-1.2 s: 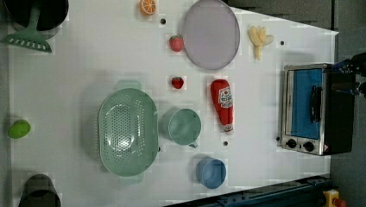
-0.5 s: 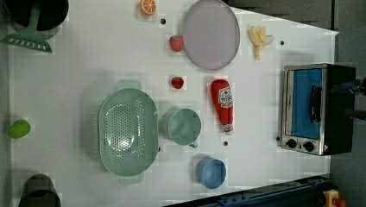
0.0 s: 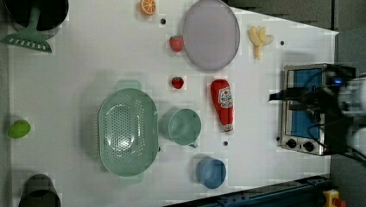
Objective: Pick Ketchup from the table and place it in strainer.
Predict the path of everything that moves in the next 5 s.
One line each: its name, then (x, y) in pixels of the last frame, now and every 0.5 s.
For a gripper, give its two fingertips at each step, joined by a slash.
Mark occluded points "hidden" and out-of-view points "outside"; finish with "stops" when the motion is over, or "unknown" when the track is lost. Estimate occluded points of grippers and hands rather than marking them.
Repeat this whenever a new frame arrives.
red ketchup bottle: (223, 104) (223, 104) (224, 104) (233, 101) (243, 98) (256, 95) (268, 93) (226, 107) (176, 118) (148, 122) (136, 123)
black robot gripper: (269, 97)/(289, 107) (245, 102)/(259, 108) (223, 106)/(231, 109) (229, 107)/(238, 109) (235, 107)/(244, 109) (245, 107)/(255, 110) (254, 108)/(266, 111) (213, 121)/(224, 124) (161, 132)/(173, 136) (132, 134)/(143, 137) (130, 130)/(139, 133)

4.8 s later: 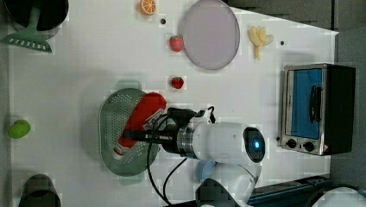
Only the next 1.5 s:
red ketchup bottle: (141, 122) (130, 124) stops
black robot gripper: (124, 134)/(134, 137) (142, 122)/(151, 126) (224, 87)/(242, 100) (292, 87)/(307, 110)

